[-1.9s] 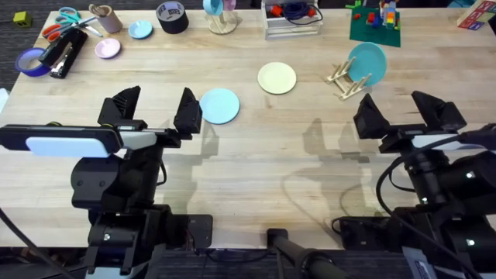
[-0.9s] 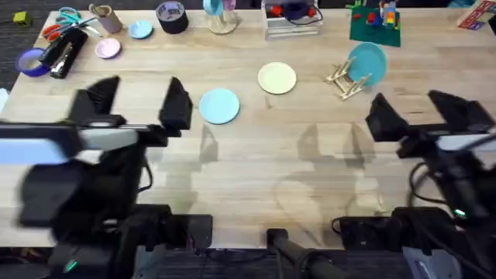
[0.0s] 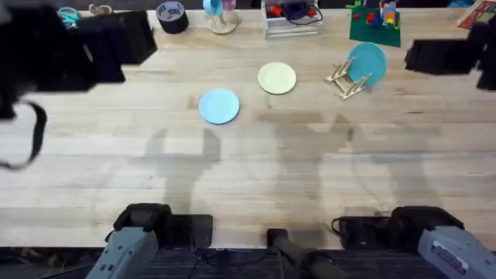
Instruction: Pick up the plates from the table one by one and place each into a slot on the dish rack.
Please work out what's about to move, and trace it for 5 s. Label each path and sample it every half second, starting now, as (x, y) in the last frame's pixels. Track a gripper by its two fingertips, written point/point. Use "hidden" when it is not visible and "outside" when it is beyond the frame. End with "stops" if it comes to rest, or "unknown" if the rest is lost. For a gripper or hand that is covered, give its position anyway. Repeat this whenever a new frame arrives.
robot's left gripper: (60, 25)/(133, 22) (118, 39)/(172, 35) (154, 49)/(154, 49) (186, 63)/(186, 63) (193, 92)/(193, 92) (204, 100)/(204, 100) (206, 101)/(206, 100) (202, 100)/(202, 100) (209, 101)/(209, 101) stops
robot's right gripper: (414, 55)/(474, 54) (409, 50)/(466, 49) (409, 49)/(466, 50) (409, 49)/(466, 50) (409, 49)/(466, 50) (409, 49)/(466, 50) (409, 49)/(466, 50) (409, 49)/(466, 50) (406, 49)/(462, 51) (359, 53)/(400, 61) (277, 64)/(310, 73)

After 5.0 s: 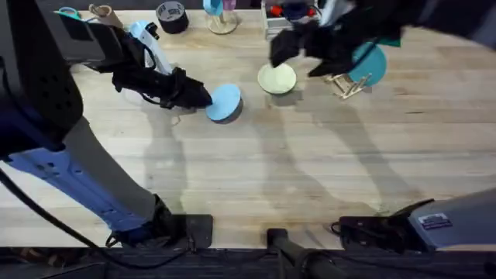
light blue plate: (223, 102) (223, 102) (223, 102) (223, 102) (223, 102) (223, 102) (221, 104) (225, 99) (263, 73) (330, 41) (380, 38)
robot's left gripper: (209, 101)/(209, 101) (209, 101)/(209, 101) (209, 101)/(209, 101) (209, 101)/(209, 101) (209, 101)/(209, 101) (209, 101)/(209, 101) (208, 102)/(208, 102) (192, 79)/(192, 79) (169, 69)/(169, 69) (137, 78)/(179, 82) (134, 84)/(182, 88)
robot's right gripper: (277, 64)/(310, 73) (234, 80)/(265, 90) (223, 84)/(253, 95) (221, 88)/(251, 98) (220, 90)/(249, 99) (234, 95)/(236, 96) (233, 96)/(233, 96) (233, 95)/(233, 95) (263, 65)/(263, 65) (356, 22)/(356, 22) (422, 23)/(422, 23)

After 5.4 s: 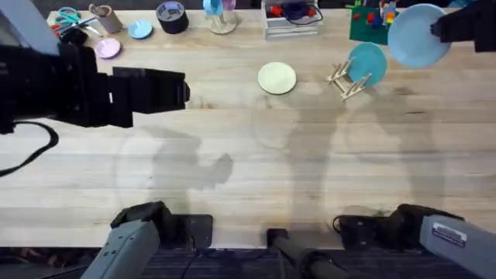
light blue plate: (419, 36) (422, 34) (414, 35) (405, 41) (396, 48) (387, 52) (381, 52) (381, 50) (378, 53) (371, 60) (367, 67)
robot's right gripper: (438, 25)/(438, 25) (438, 24)/(438, 24) (430, 24)/(430, 24) (420, 30)/(420, 30) (407, 39)/(407, 39) (403, 41)/(403, 41) (393, 40)/(393, 40) (393, 40)/(393, 40) (390, 43)/(390, 43) (383, 50)/(383, 50) (376, 56)/(377, 56)

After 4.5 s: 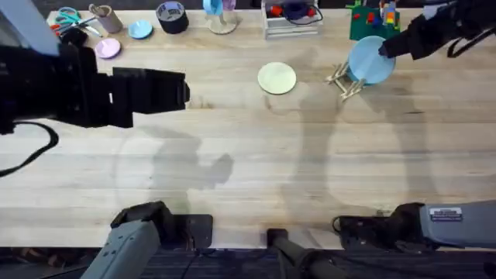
light blue plate: (371, 60) (367, 67) (360, 68) stops
robot's left gripper: (134, 85)/(183, 88) (134, 85)/(183, 88) (134, 85)/(183, 88) (134, 85)/(182, 88) (133, 81)/(182, 85) (134, 84)/(182, 88) (165, 84)/(165, 84) (196, 61)/(196, 61) (258, 52)/(258, 52) (275, 53)/(275, 53) (271, 61)/(271, 61)
robot's right gripper: (383, 50)/(383, 50) (376, 56)/(377, 56) (374, 58)/(378, 55) (387, 41)/(395, 35) (404, 29)/(443, 19) (415, 54)/(466, 49) stops

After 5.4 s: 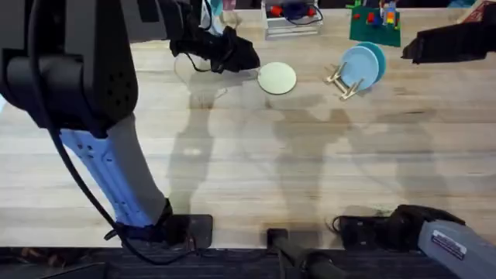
robot's left gripper: (258, 63)/(258, 63) (263, 65)/(263, 65) (263, 66)/(263, 66) (264, 76)/(264, 76) stops
robot's right gripper: (409, 52)/(458, 49) (409, 52)/(458, 49) (409, 52)/(458, 49) (409, 52)/(458, 49) (400, 40)/(444, 39) (330, 45)/(363, 43) (305, 56)/(331, 60) (296, 53)/(318, 58) (292, 56)/(313, 62) (284, 57)/(304, 64) (273, 61)/(293, 68)

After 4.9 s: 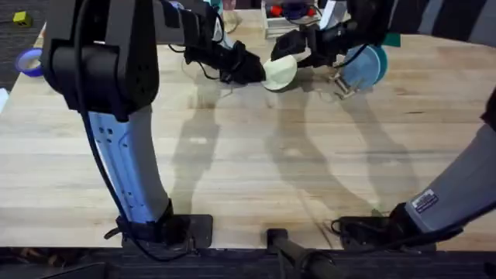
cream plate: (279, 71) (278, 71) (276, 70) (276, 70) (286, 67) (335, 58) (399, 48) (467, 19) (473, 14) (463, 14) (455, 15)
robot's left gripper: (262, 78)/(262, 78) (262, 78)/(262, 78) (262, 77)/(262, 77) (242, 75)/(242, 75) (205, 60)/(205, 60) (157, 70)/(157, 70) (109, 77)/(170, 73) (110, 88)/(171, 84) (110, 89)/(171, 85) (111, 98)/(171, 95) (111, 108)/(171, 105)
robot's right gripper: (274, 58)/(295, 65) (274, 66)/(289, 72) (282, 68)/(282, 68) (274, 69)/(274, 69) (287, 63)/(287, 63) (341, 56)/(341, 56) (408, 46)/(408, 46) (489, 1)/(489, 1) (475, 5)/(475, 5) (473, 5)/(473, 5) (464, 7)/(464, 7)

